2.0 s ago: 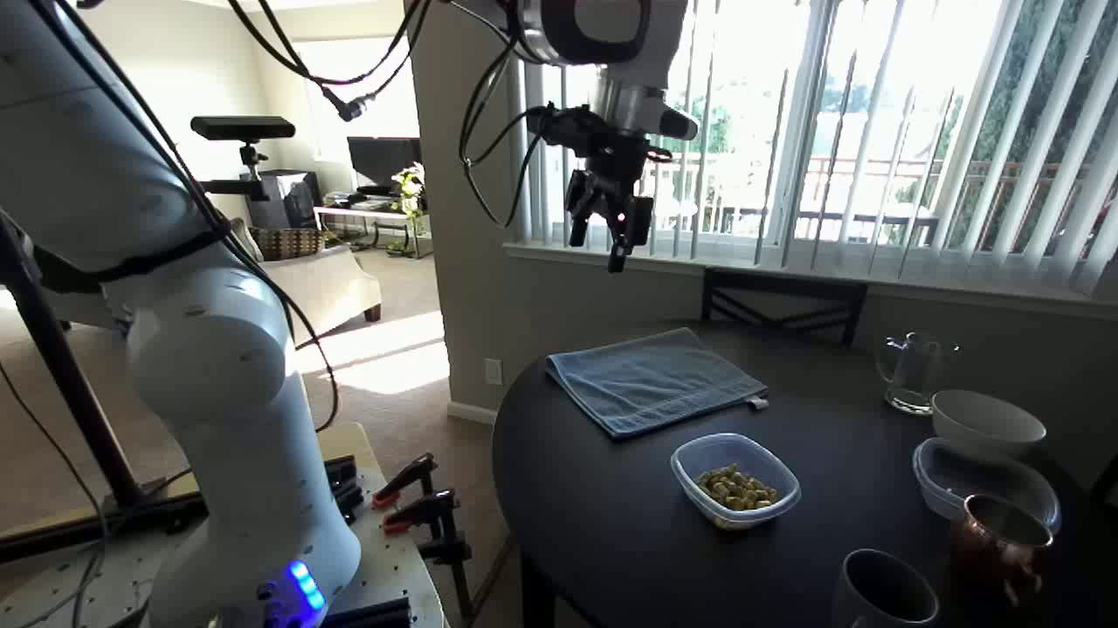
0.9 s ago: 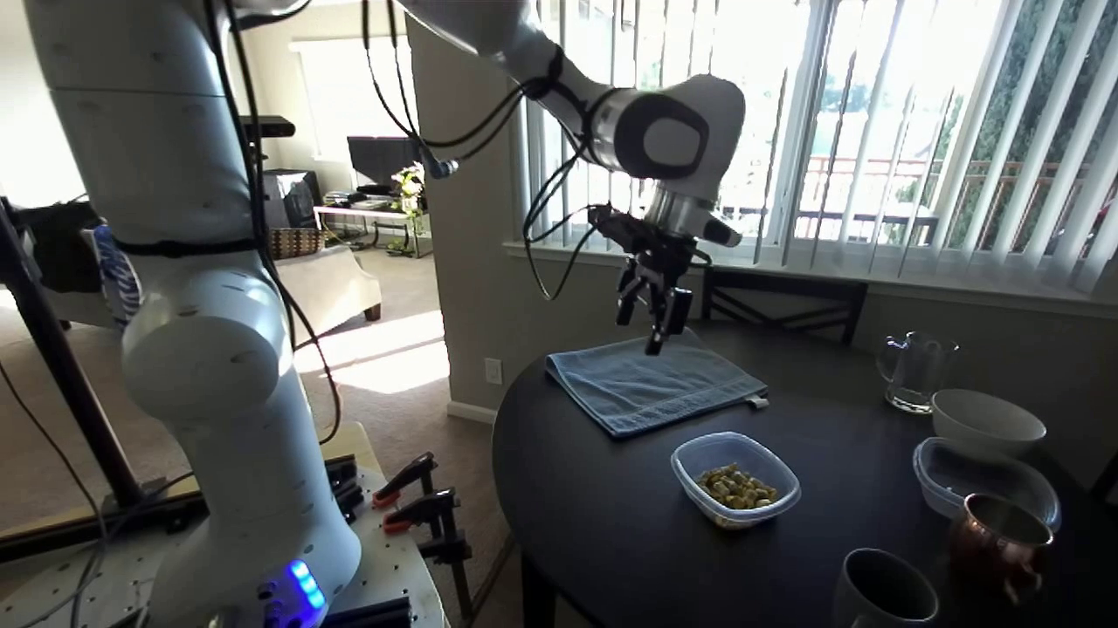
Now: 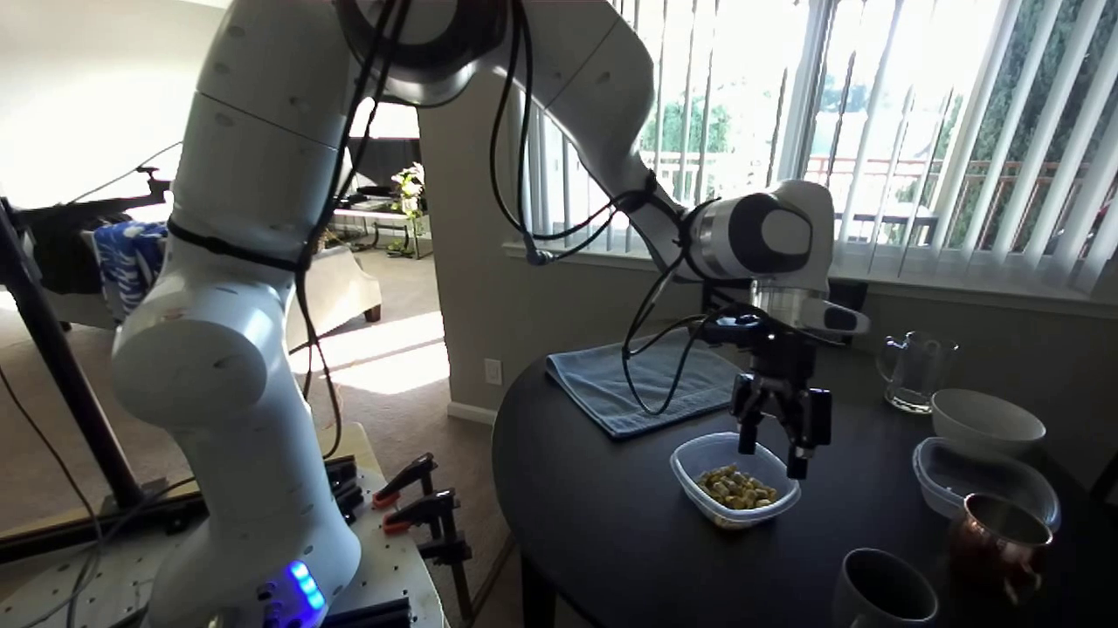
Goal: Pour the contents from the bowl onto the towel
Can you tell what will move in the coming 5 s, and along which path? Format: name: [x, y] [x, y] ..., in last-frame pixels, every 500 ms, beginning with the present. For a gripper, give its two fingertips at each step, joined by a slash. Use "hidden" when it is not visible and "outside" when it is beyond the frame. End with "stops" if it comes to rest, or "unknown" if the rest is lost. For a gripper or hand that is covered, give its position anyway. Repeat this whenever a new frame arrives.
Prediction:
gripper: [794, 478]/[748, 457] [795, 476]/[749, 455] [805, 481]/[758, 459] [824, 505]/[773, 482] [873, 536]/[809, 511] [883, 530]/[813, 512] [882, 529]/[806, 510] [848, 507]/[774, 491] [789, 489]/[724, 470] [791, 495]/[730, 470] [800, 512]/[744, 486]

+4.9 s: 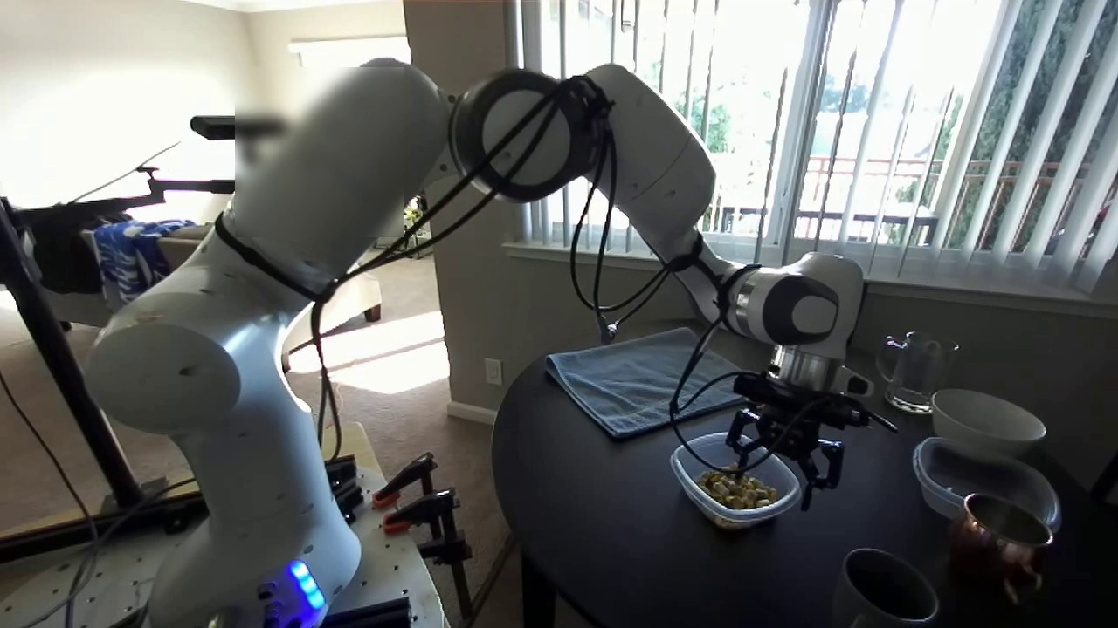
clear plastic bowl: [735, 480] [735, 480] [733, 485] [730, 490] [740, 487] [732, 463] [711, 410] [694, 357] [694, 341] [700, 343] [702, 338]
small yellow food pieces: [735, 492] [735, 492] [734, 497] [732, 502] [745, 498] [735, 475] [710, 424] [691, 372] [691, 359] [697, 367] [690, 375]
gripper: [802, 509]/[742, 482] [791, 519]/[756, 502] [782, 522]/[772, 517] [788, 519]/[780, 515] [803, 501]/[795, 497] [803, 464]/[794, 460] [762, 403]/[754, 400] [718, 330]/[712, 329] [708, 318]/[705, 319] [703, 321]/[702, 322] [698, 320]/[697, 321]

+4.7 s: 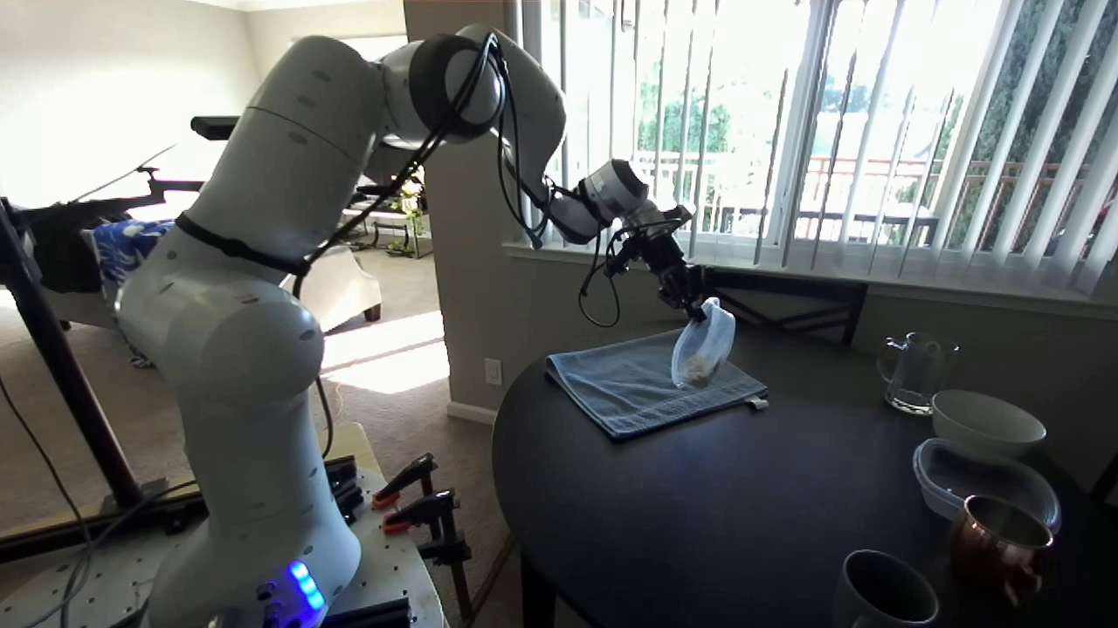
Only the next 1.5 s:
clear plastic bowl: [702, 344] [702, 335] [702, 326] [702, 318]
small yellow food pieces: [699, 370] [686, 378] [673, 385] [660, 392]
gripper: [703, 321]/[701, 322] [693, 319]/[692, 320] [687, 306]/[686, 307] [687, 301]/[687, 302]

